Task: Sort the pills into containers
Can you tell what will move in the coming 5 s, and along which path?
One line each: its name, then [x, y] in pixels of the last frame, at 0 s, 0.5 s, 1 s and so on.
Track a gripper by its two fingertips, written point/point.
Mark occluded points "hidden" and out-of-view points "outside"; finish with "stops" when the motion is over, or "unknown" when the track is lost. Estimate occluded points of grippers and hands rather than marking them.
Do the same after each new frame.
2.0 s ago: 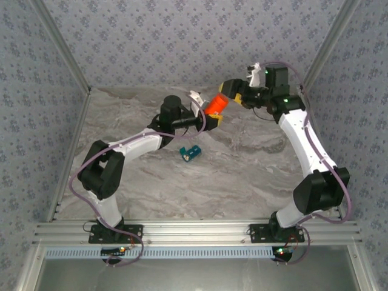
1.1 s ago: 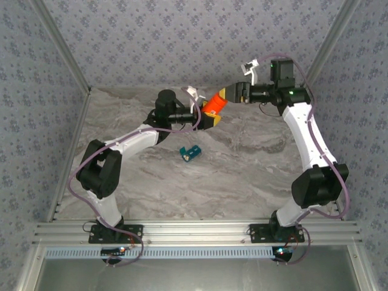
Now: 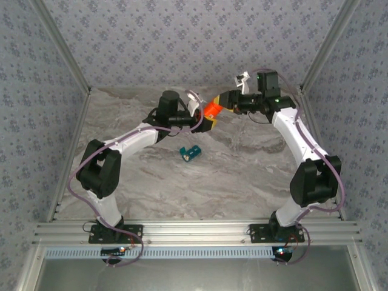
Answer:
orange pill bottle with screw cap: [212, 110] [210, 112] [212, 109] [213, 111] [213, 111] [213, 111] [214, 112] [214, 113] [215, 114] [218, 114] [215, 112]
robot's right gripper: [215, 102]/[220, 105] [212, 103]/[217, 108] [220, 97]/[228, 105] [224, 99]/[233, 102] [218, 102]/[226, 103] [217, 101]/[223, 102] [216, 103]/[220, 104] [216, 105]/[220, 109] [215, 105]/[220, 110] [218, 95]/[226, 104] [227, 97]/[235, 101]

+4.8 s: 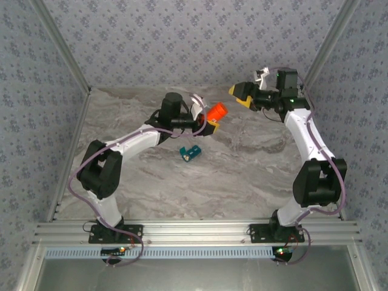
orange pill bottle with screw cap: [215, 113] [215, 110] [215, 110] [215, 110] [215, 110] [216, 113] [217, 112] [215, 109] [214, 107] stops
robot's right gripper: [229, 92]/[236, 99] [224, 101]/[230, 103] [220, 103]/[226, 103] [219, 104]/[224, 104] [218, 103]/[222, 105] [217, 107]/[222, 112] [219, 94]/[226, 103] [231, 88]/[238, 94] [219, 95]/[225, 96] [217, 96]/[223, 98] [216, 98]/[220, 99]

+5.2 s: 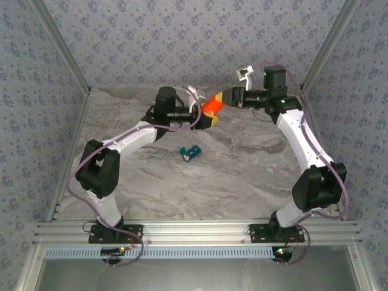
robot's right gripper: [216, 98]/[220, 99] [214, 103]/[219, 107] [215, 100]/[221, 107] [229, 85]/[236, 92] [219, 96]/[225, 98] [216, 99]/[220, 100] [214, 100]/[219, 103] [215, 102]/[220, 108] [225, 90]/[233, 99] [221, 95]/[229, 98] [216, 100]/[222, 102]

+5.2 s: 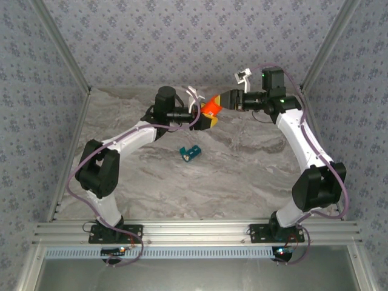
robot's left gripper: [215, 113]/[217, 120] [213, 113]/[216, 119] [208, 115]/[214, 122] [212, 114]/[218, 122] [213, 107]/[216, 115] [215, 111]/[217, 118] [214, 111]/[217, 118] [214, 112]/[217, 118] [213, 113]/[217, 119] [212, 111]/[218, 118] [213, 108]/[217, 115]
robot's right gripper: [215, 101]/[221, 102] [214, 101]/[218, 103] [213, 105]/[217, 109] [218, 97]/[226, 106] [223, 94]/[231, 99] [213, 95]/[220, 97] [213, 97]/[218, 100] [213, 100]/[218, 102] [212, 101]/[217, 104] [215, 101]/[221, 107] [224, 92]/[231, 98]

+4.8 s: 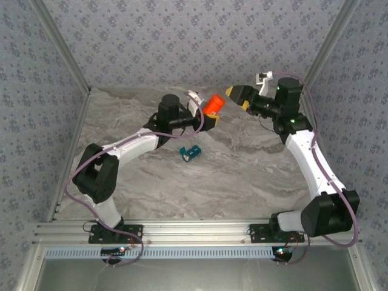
orange pill bottle with screw cap: [213, 106] [212, 105] [212, 105] [211, 108] [210, 111] [225, 119] [239, 132] [241, 139] stops
robot's left gripper: [214, 110]/[219, 117] [216, 109]/[219, 116] [216, 109]/[219, 116] [214, 109]/[217, 115] [207, 112]/[215, 125] [186, 112]/[200, 125] [163, 111]/[182, 118] [160, 114]/[180, 120] [158, 114]/[178, 119] [146, 113]/[167, 113] [143, 120]/[163, 117]
robot's right gripper: [227, 92]/[234, 99] [215, 94]/[222, 99] [213, 96]/[218, 99] [211, 95]/[217, 97] [212, 99]/[218, 102] [226, 107]/[234, 108] [238, 119]/[247, 120] [239, 129]/[249, 129] [238, 127]/[254, 129] [221, 96]/[236, 96] [195, 138]/[205, 136]

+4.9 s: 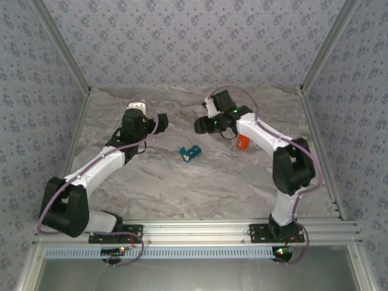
robot's left gripper: [143, 118]/[163, 116] [150, 125]/[165, 122] [167, 131]/[167, 131] [173, 138]/[173, 138] [175, 141]/[175, 141] [175, 142]/[175, 142] [175, 141]/[175, 141] [180, 145]/[180, 145] [185, 148]/[185, 148] [186, 154]/[186, 154] [189, 156]/[189, 156]
robot's right gripper: [197, 129]/[206, 128] [195, 146]/[204, 145] [195, 151]/[204, 149] [195, 153]/[204, 151] [194, 153]/[204, 151] [193, 149]/[202, 148] stops

